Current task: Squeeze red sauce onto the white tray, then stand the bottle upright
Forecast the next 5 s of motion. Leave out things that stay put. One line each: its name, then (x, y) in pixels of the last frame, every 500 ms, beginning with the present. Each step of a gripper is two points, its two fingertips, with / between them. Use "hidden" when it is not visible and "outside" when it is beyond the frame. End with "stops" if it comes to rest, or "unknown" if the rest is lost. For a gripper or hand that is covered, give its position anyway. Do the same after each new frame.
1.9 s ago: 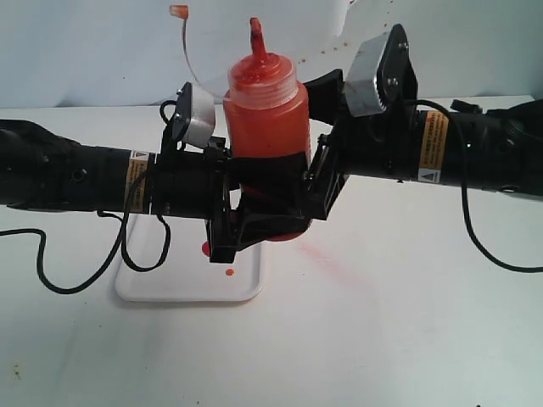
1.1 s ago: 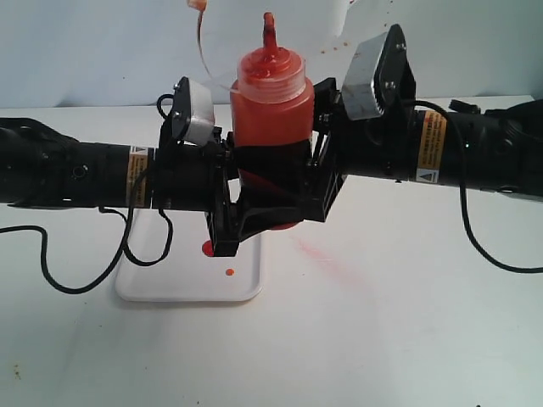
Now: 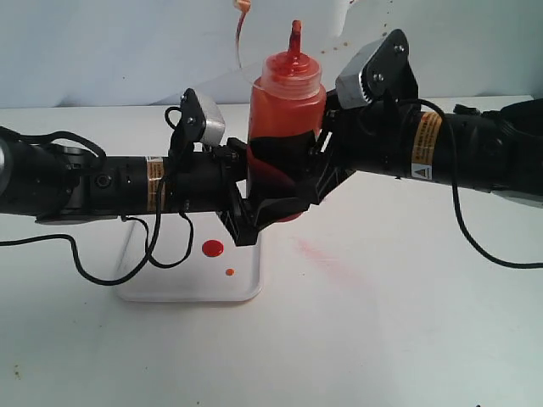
red sauce squeeze bottle: (284, 133) (306, 126) (326, 130) (347, 137) (354, 141) (350, 144) (346, 147) (341, 150) (335, 152) stops
robot's left gripper: (287, 166)/(307, 199) (281, 158)/(310, 199) (277, 155)/(307, 194) (268, 146)/(302, 179) stops
robot's right gripper: (257, 141)/(289, 106) (274, 133)/(310, 104) (334, 113)/(374, 93) (339, 134)/(378, 119) (333, 141)/(371, 126) (336, 144)/(374, 131) (324, 149)/(358, 133) (314, 155)/(347, 136) (313, 155)/(346, 137) (305, 160)/(356, 133) (301, 162)/(349, 129)

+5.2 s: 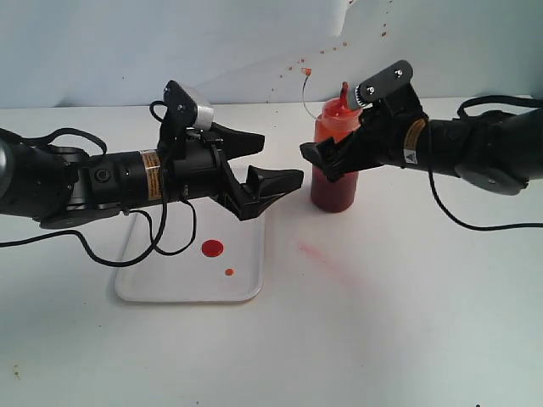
robot's left gripper: (267, 145)/(302, 178) (266, 142)/(301, 175) (266, 142)/(301, 174) (266, 142)/(301, 174) (265, 140)/(301, 171) (268, 141)/(293, 162) (235, 112)/(235, 112) (116, 45)/(116, 45) (9, 80)/(9, 80) outside outside
robot's right gripper: (305, 150)/(356, 119) (305, 152)/(357, 123) (316, 146)/(371, 120) (341, 146)/(405, 122) (366, 193)/(435, 175) (413, 153)/(414, 153) (486, 151)/(486, 151) (518, 146)/(518, 146) stops

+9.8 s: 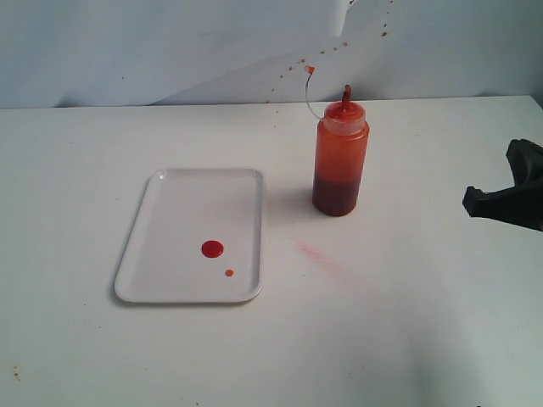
robot's right gripper: (517, 147)/(517, 147) (517, 148)/(517, 148) outside outside outside outside outside outside outside outside outside

